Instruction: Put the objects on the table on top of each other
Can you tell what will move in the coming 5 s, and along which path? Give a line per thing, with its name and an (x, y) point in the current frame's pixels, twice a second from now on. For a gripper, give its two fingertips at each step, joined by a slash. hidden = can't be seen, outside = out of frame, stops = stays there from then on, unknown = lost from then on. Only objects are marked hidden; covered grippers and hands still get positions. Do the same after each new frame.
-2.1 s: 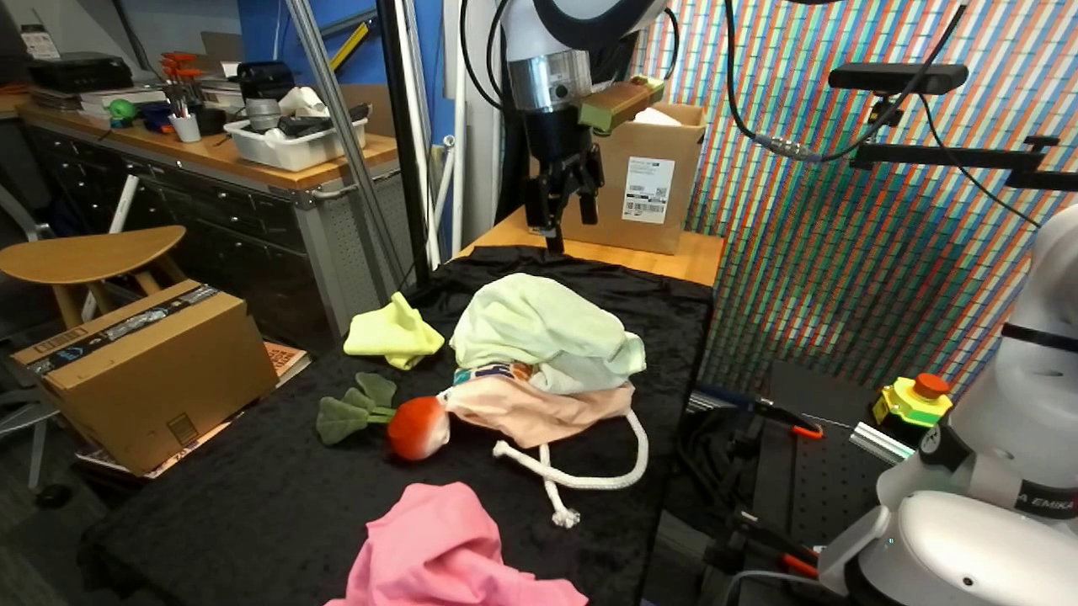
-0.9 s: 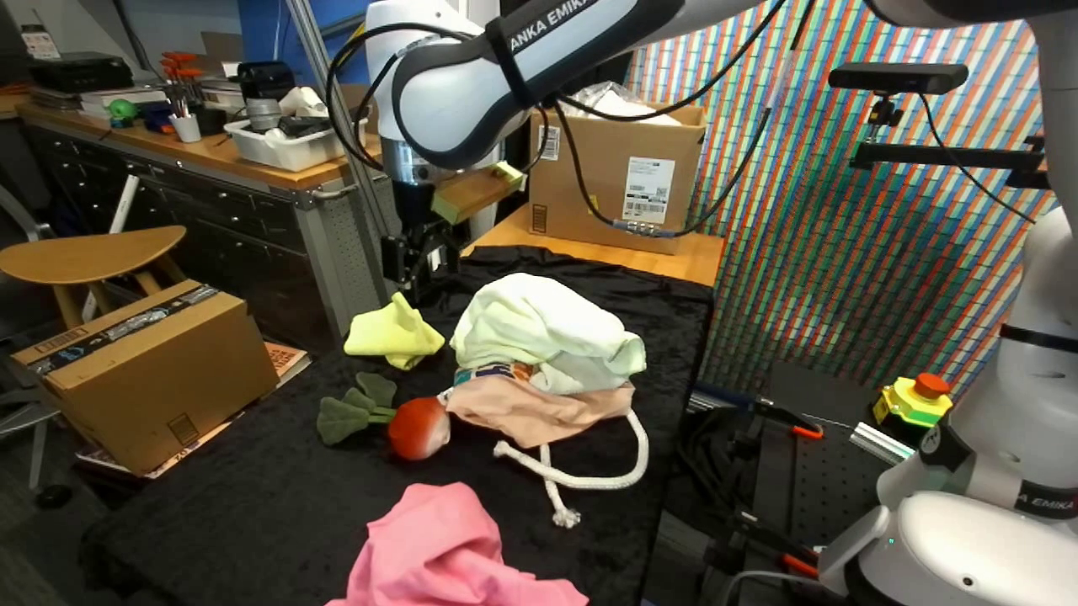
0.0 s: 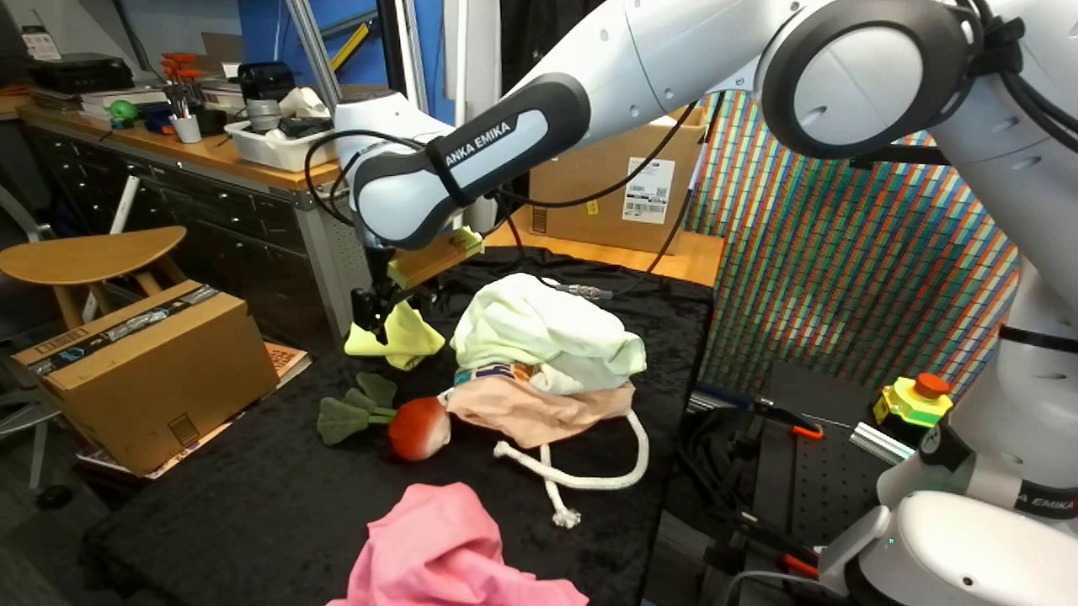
yellow cloth: (394, 333) (394, 333) (394, 335) (393, 332) (386, 313) (392, 294) (409, 310) (426, 328) (445, 361) (465, 406) (482, 444)
gripper: (427, 313)/(386, 339) (431, 324)/(391, 349) (420, 326)/(397, 339) (413, 330)/(408, 333) (403, 304)/(398, 307) (411, 271)/(407, 275) (455, 260)/(453, 264) (466, 296)/(466, 302) (462, 319)/(457, 332) (466, 299)/(448, 337) (444, 296)/(418, 345)

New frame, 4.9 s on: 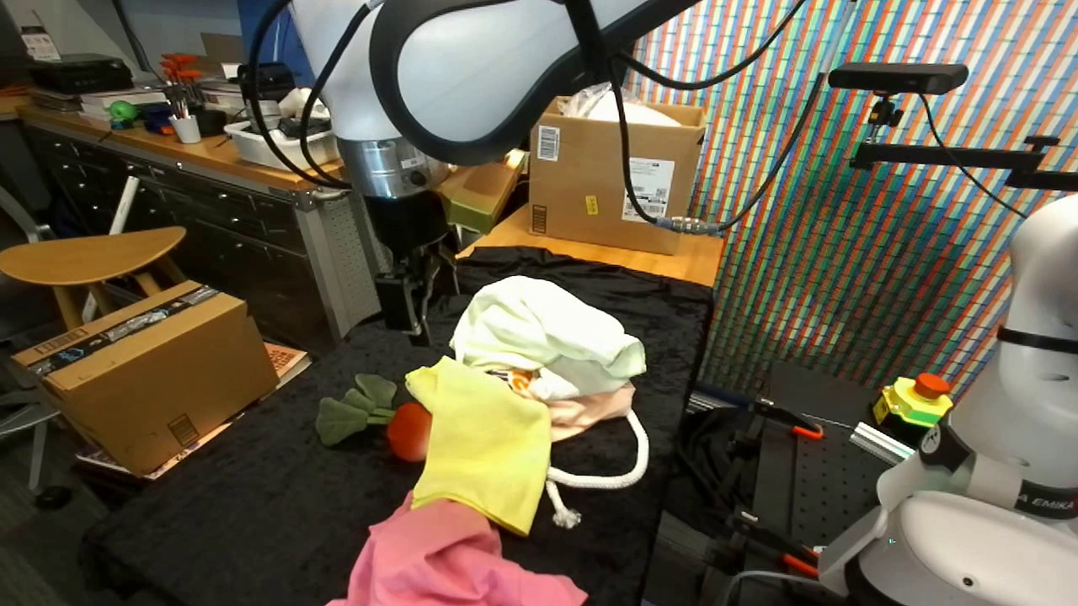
pink cloth: (445, 561) (445, 561) (445, 561) (445, 561) (445, 561) (445, 561) (447, 562) (451, 564) (451, 566) (430, 556) (401, 501)
gripper: (448, 292)/(423, 339) (409, 364)/(380, 433) (404, 476)/(376, 572) (411, 524)/outside (401, 543)/outside (407, 539)/outside (418, 535)/outside (428, 524)/(402, 604) (426, 541)/(415, 574) (398, 520)/(396, 526) (353, 405)/(350, 409)

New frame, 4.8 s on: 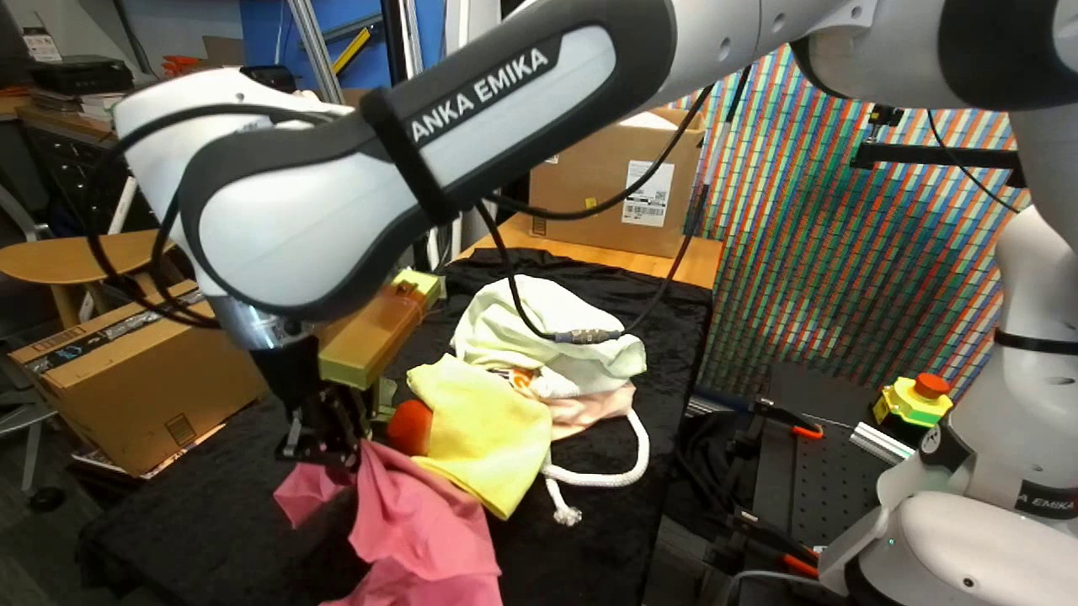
pink cloth: (409, 530) (389, 456) (387, 337) (391, 274) (374, 240) (401, 284) (441, 330) (446, 345) (443, 357) stops
gripper: (367, 463)/(364, 468) (357, 320)/(353, 323) (374, 226)/(370, 227) (385, 172)/(381, 172) (378, 147)/(373, 146) (405, 215)/(400, 215) (440, 280)/(436, 281) (456, 292)/(428, 303) (490, 265)/(442, 292) (538, 206)/(502, 231) (616, 149)/(592, 170)

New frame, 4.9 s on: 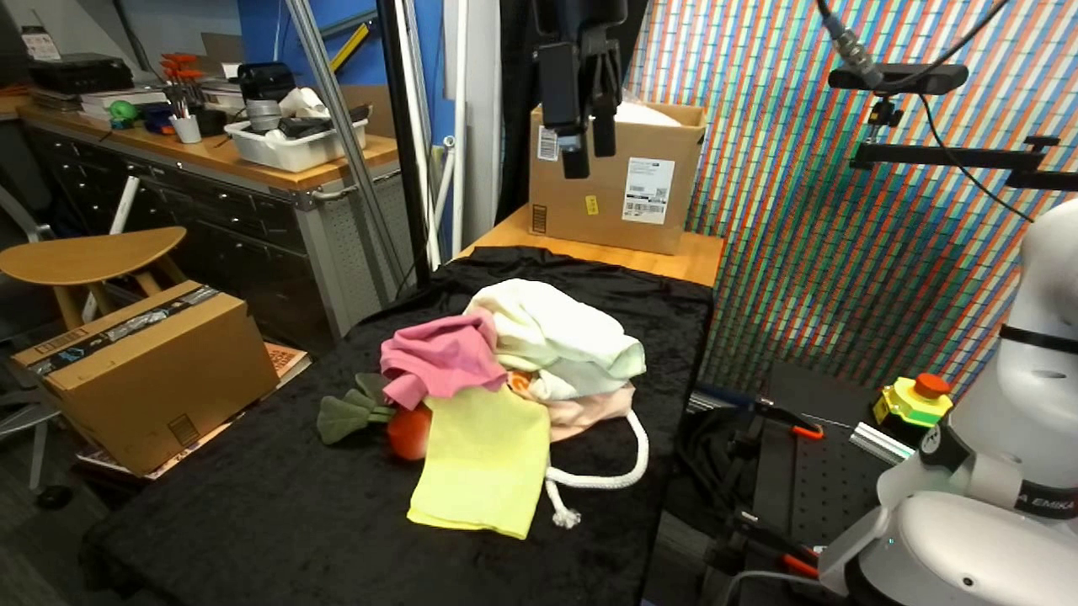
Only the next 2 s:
gripper: (604, 154)/(579, 175) (679, 137)/(660, 157) (692, 156)/(665, 173) (690, 176)/(655, 185) unknown

